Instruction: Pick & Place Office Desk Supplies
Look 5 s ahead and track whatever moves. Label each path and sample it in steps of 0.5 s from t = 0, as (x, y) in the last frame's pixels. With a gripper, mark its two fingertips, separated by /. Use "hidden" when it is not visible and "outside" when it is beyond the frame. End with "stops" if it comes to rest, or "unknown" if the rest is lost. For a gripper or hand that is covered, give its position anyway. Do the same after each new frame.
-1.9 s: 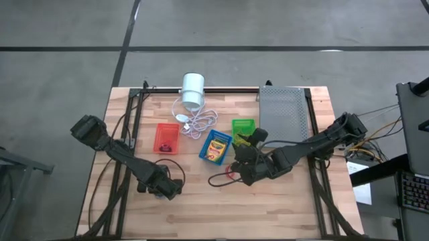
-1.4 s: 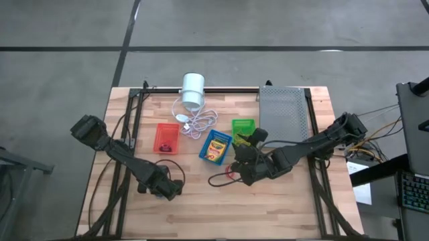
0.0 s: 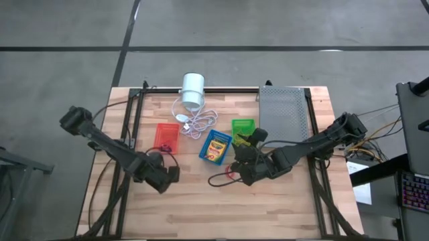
robot's left gripper: (166, 177)/(166, 177) (163, 140)/(163, 140) (163, 121)/(163, 121) (168, 130)/(169, 131) (170, 139)/(171, 139) (170, 138)/(173, 139) (169, 138)/(175, 140) (167, 136)/(174, 138) (186, 128)/(190, 134) (201, 145)/(203, 153) (214, 163)/(214, 172)

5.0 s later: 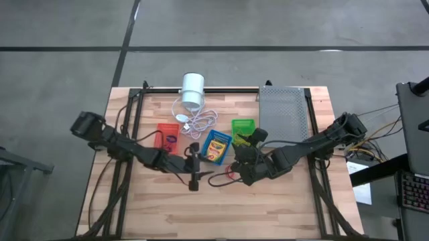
robot's left gripper: (214, 163)/(214, 172) (219, 164)/(219, 173) (228, 171)/(230, 179) (231, 176)/(233, 185) (232, 174)/(234, 182) (230, 172)/(232, 180) (230, 173)/(232, 179) (230, 175)/(231, 180) stops

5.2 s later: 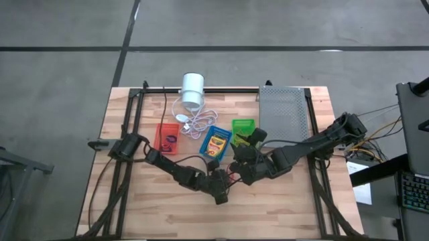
pink hair tie: (231, 174) (231, 174) (231, 174) (230, 174) (228, 172) (225, 170) (220, 167) (213, 161) (199, 152) (183, 142) (174, 138)
robot's left gripper: (229, 178)/(230, 183) (229, 178)/(230, 183) (229, 179)/(229, 180) (229, 179)/(229, 180) (227, 178)/(227, 179) (223, 174)/(224, 175) (220, 170)/(220, 171) (215, 163)/(216, 164) (203, 155)/(204, 156) (183, 140)/(183, 141) (169, 136)/(170, 136)

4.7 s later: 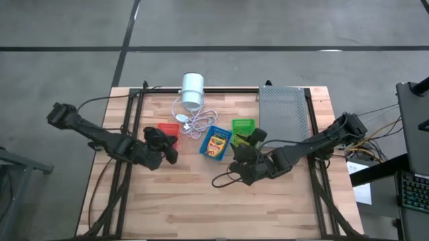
robot's left gripper: (177, 137)/(178, 137) (167, 136)/(168, 137) (165, 135)/(166, 135) (167, 137)/(168, 137) (170, 140)/(171, 141) (168, 141)/(170, 141) (167, 141)/(172, 142) (166, 141)/(173, 142) (165, 138)/(172, 139) (172, 128)/(179, 131) (177, 129)/(184, 135)

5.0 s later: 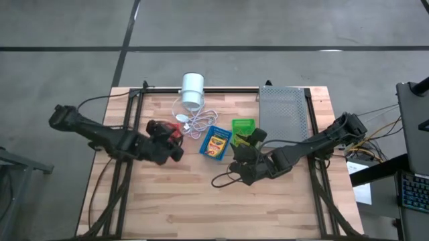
robot's left gripper: (177, 129)/(184, 135) (183, 134)/(188, 144) (188, 133)/(191, 144) (170, 125)/(172, 136) (169, 122)/(172, 133) (173, 111)/(175, 121) (173, 110)/(176, 120) (173, 109)/(176, 120) (174, 112)/(177, 122) stops
robot's right gripper: (231, 142)/(236, 135) (231, 142)/(236, 135) (231, 142)/(236, 134) (231, 142)/(236, 134) (231, 142)/(236, 135) (232, 142)/(236, 134) (231, 142)/(236, 134) (231, 143)/(234, 134) (244, 133)/(247, 125) (242, 135)/(245, 126) (241, 139)/(244, 130)

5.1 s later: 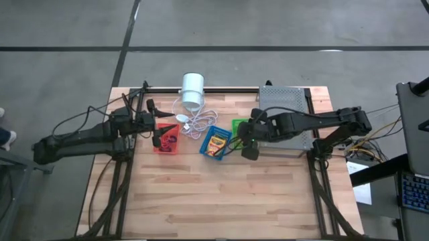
green basket: (244, 134) (244, 134) (244, 134) (244, 134) (244, 134) (244, 134) (244, 134) (244, 133) (244, 130) (242, 122) (239, 106)
robot's right gripper: (241, 139)/(244, 130) (243, 138)/(245, 129) (245, 142)/(245, 133) (242, 144)/(242, 136) (242, 147)/(242, 139) (243, 152)/(243, 145) (243, 153)/(242, 145) (242, 149)/(242, 147) (242, 145)/(242, 144) (241, 136)/(241, 136) (235, 122)/(235, 122)

